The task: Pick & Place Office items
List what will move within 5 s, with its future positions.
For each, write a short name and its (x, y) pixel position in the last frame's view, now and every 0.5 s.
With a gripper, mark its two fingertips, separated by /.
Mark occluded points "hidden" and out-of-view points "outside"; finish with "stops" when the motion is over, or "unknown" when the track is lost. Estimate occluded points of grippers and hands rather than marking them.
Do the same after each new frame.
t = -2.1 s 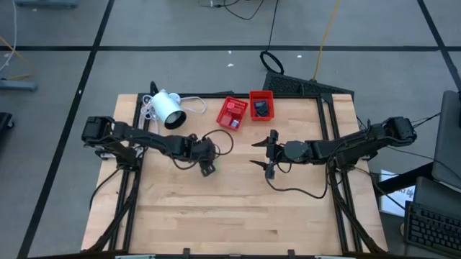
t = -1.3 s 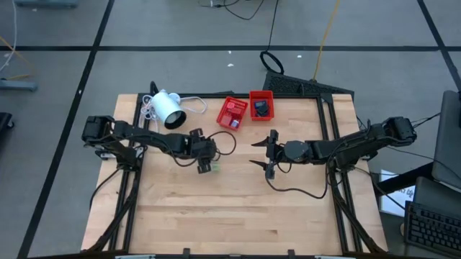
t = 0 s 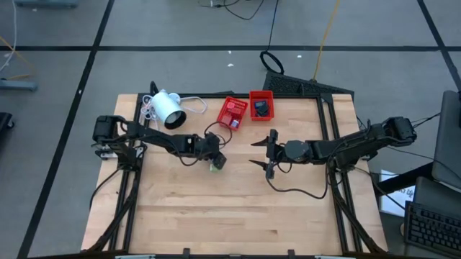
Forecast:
small green and white bottle: (215, 168) hidden hidden (206, 171) stops
robot's left gripper: (217, 151)/(224, 157) (207, 164)/(214, 170) (200, 153)/(207, 159) (195, 153)/(200, 161) (195, 151)/(200, 158) (195, 148)/(198, 157) (194, 148)/(198, 157) (189, 150)/(194, 161) (190, 148)/(196, 158) (192, 150)/(197, 159) (197, 148)/(201, 155)

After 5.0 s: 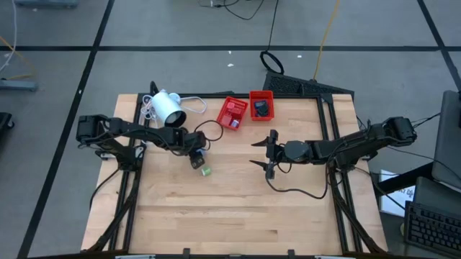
small blue box: (200, 149) (218, 129) (229, 115) (233, 113) (233, 114) (230, 118) stops
robot's left gripper: (197, 148)/(201, 155) (217, 130)/(221, 138) (228, 110)/(234, 117) (231, 112)/(237, 118) (231, 113)/(237, 119) (231, 113)/(239, 122) (228, 117)/(236, 128) (217, 132)/(223, 144) (214, 144)/(219, 157) (207, 149)/(213, 161) (201, 146)/(208, 158)
robot's right gripper: (250, 159)/(251, 145) (250, 159)/(251, 145) (250, 159)/(251, 145) (250, 159)/(251, 145) (250, 159)/(252, 145) (250, 159)/(252, 145) (250, 159)/(252, 145) (250, 160)/(252, 146) (277, 151)/(278, 137) (290, 157)/(290, 142) (291, 161)/(290, 147)

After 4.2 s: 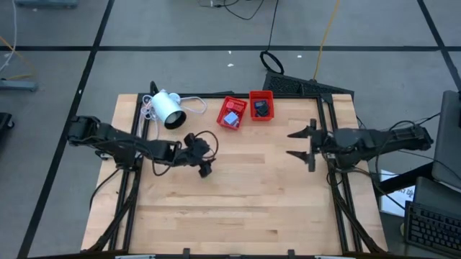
small green and white bottle: hidden hidden hidden (206, 171) (206, 172) (212, 177) (220, 186) (220, 187) (221, 186) (221, 179) (223, 145)
robot's left gripper: (210, 145)/(216, 158) (205, 148)/(212, 159) (201, 143)/(208, 155) (202, 147)/(208, 159) (205, 165)/(209, 177) (205, 173)/(209, 185) (220, 178)/(220, 192) (222, 179)/(220, 193) (223, 180)/(222, 191) (224, 180)/(224, 186) (225, 142)/(227, 148)
robot's right gripper: (287, 150)/(288, 136) (291, 160)/(290, 145) (290, 162)/(289, 149) stops

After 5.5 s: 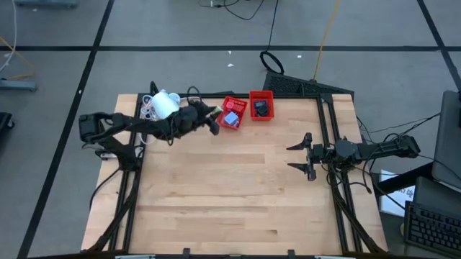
small green and white bottle: (217, 110) (225, 108) stops
robot's left gripper: (217, 108)/(221, 112) (224, 107)/(228, 110) (225, 109)/(229, 112) (223, 110)/(229, 114) (225, 114)/(230, 119) (213, 113)/(216, 120) (195, 133)/(195, 141) (194, 150)/(194, 159) (181, 142)/(181, 151) stops

